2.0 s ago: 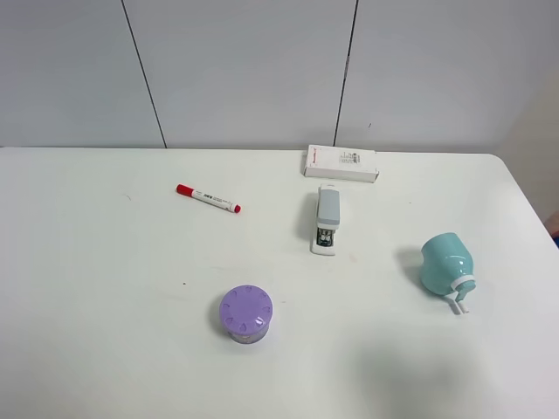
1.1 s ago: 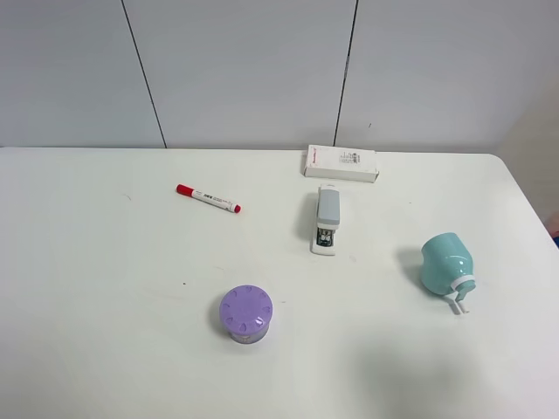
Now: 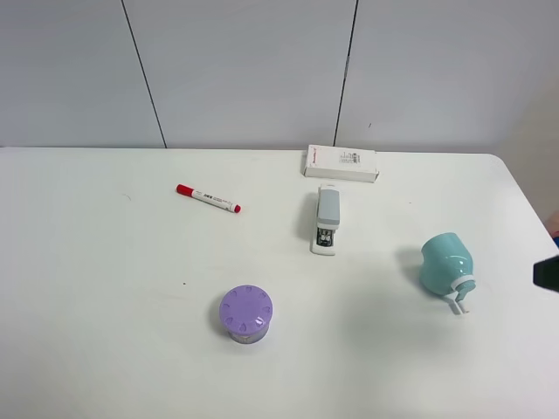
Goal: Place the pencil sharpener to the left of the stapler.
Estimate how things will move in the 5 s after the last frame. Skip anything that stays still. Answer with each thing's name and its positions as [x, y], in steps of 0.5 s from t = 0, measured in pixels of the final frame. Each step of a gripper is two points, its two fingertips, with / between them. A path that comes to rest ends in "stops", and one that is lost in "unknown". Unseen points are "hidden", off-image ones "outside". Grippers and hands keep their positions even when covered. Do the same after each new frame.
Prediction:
teal pencil sharpener: [448, 266] [448, 266] [448, 266] [448, 266] [448, 266] [447, 267] [447, 270] [452, 282] [455, 251] [396, 166] [301, 153]
black robot gripper: [535, 283]/[557, 278] [502, 268]/[557, 262] [474, 258]/[544, 251] [449, 259]/[517, 252] [426, 266]/[488, 257] [419, 276]/[475, 268] [423, 279]/[473, 271] [428, 287]/[481, 279] [431, 258]/[486, 249] [372, 173]/[425, 163] [280, 159]/[325, 155]

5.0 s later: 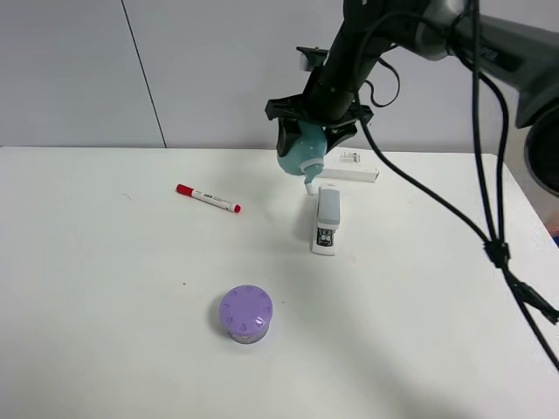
teal pencil sharpener: [302, 150] [285, 185] [285, 196] [285, 207] [284, 210] stops
black robot gripper: [281, 156]/[327, 152] [265, 192]/[306, 192] [265, 202]/[305, 202] [265, 213]/[305, 213] [257, 179]/[301, 181] [245, 120]/[295, 125] [240, 64]/[296, 70] [337, 61]/[399, 52] [467, 131]/[520, 124] [556, 194]/[557, 188] outside

